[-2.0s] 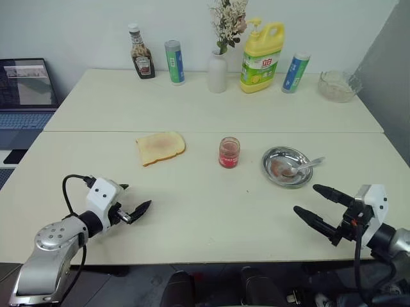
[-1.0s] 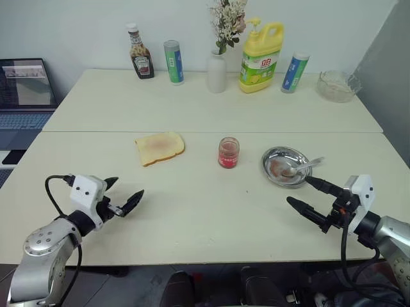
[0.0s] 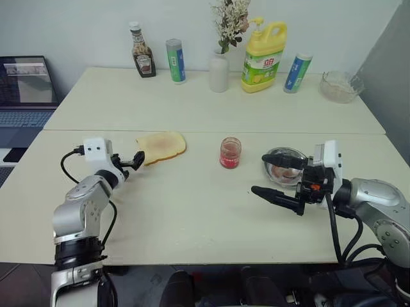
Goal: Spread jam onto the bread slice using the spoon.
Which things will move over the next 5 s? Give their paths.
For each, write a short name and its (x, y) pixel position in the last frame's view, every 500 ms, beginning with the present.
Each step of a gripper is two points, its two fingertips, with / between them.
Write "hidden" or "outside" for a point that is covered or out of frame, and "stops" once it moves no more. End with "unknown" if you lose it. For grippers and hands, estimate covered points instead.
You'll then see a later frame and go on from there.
bread slice: (161, 148) (161, 148) (175, 166) (193, 188) (213, 204) (215, 202) (217, 200) stops
left gripper: (143, 152)/(122, 157) (156, 150)/(147, 157) (168, 170)/(163, 174) (184, 194)/(180, 197) (199, 208)/(195, 208) (193, 207)/(184, 198) (187, 205)/(174, 188) (178, 201)/(165, 175) (206, 194)/(204, 159) (220, 203)/(220, 163) (218, 201)/(217, 163)
right gripper: (251, 188)/(261, 157) (250, 191)/(261, 160) (257, 203)/(266, 171) (265, 219)/(272, 185) (271, 228)/(277, 193) (278, 230)/(283, 193) (284, 232)/(289, 194) (289, 229)/(295, 191) (315, 185)/(338, 170) (318, 162)/(322, 162) (316, 155)/(320, 158)

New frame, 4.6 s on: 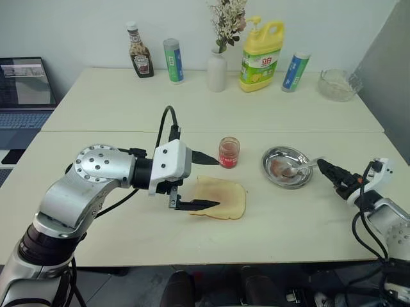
metal spoon: (301, 168) (301, 166) (302, 164) (286, 147) (242, 122) (233, 132) (230, 149) (230, 145) (232, 144) (232, 141) (232, 137)
left gripper: (220, 203)/(220, 163) (218, 200)/(216, 163) (216, 198)/(211, 163) (206, 192)/(196, 161) (192, 192)/(176, 166) (199, 189)/(184, 161) (201, 189)/(185, 161) (200, 192)/(184, 164) (199, 190)/(183, 164) (198, 187)/(182, 160) (199, 185)/(182, 158)
right gripper: (317, 161)/(321, 161) (316, 154)/(319, 157) (314, 148)/(318, 153) (296, 125)/(298, 131) (242, 95)/(245, 99) (224, 117)/(227, 113) (217, 140)/(218, 135) (219, 135)/(222, 131) (224, 131)/(227, 129) (229, 124)/(231, 124) (234, 116)/(236, 118)

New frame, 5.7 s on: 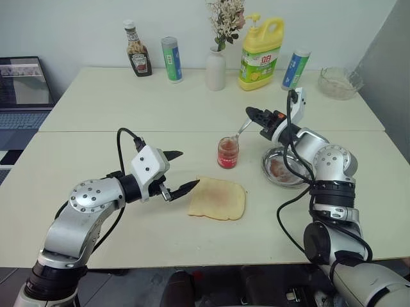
metal spoon: (240, 132) (242, 130) (235, 126) (226, 140) (217, 160) (210, 175) (217, 172) (224, 182) (219, 181) (224, 181) (225, 182)
left gripper: (201, 180)/(183, 153) (205, 179)/(189, 152) (197, 188)/(182, 161) (194, 199)/(179, 171) (193, 210)/(178, 181) (193, 217)/(179, 187) (196, 215)/(182, 184) (190, 212)/(174, 184) (191, 212)/(176, 182) (187, 215)/(173, 186) (187, 216)/(173, 187)
right gripper: (246, 109)/(248, 112) (253, 108)/(255, 112) (246, 98)/(248, 102) (229, 115)/(232, 116) (211, 140)/(214, 137) (197, 160)/(199, 154) (212, 149)/(215, 145) (231, 157)/(233, 159) (229, 157)/(231, 161) (232, 158)/(234, 161) (233, 159)/(235, 161)

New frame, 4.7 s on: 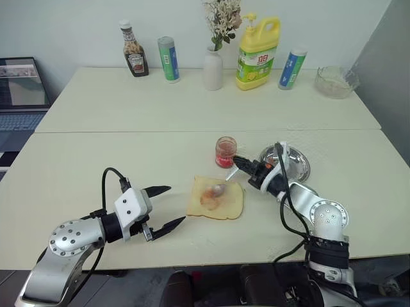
metal spoon: (225, 182) (224, 183) (223, 183) (220, 185) (245, 174) (271, 162) (294, 155) (304, 157) (306, 163) (306, 164) (302, 168)
left gripper: (186, 216)/(172, 187) (188, 216)/(174, 187) (190, 217)/(177, 186) (192, 217)/(179, 187) (204, 207)/(191, 175) (216, 196)/(203, 163) (230, 190)/(218, 155) (243, 189)/(232, 154) (246, 188)/(235, 153) stops
right gripper: (233, 158)/(235, 161) (232, 159)/(234, 162) (231, 161)/(233, 163) (229, 163)/(231, 166) (254, 152)/(256, 155) (280, 141)/(282, 145) (306, 135)/(309, 140) (320, 141)/(322, 146) (312, 149)/(319, 151) (305, 154)/(329, 151) (311, 143)/(331, 145)

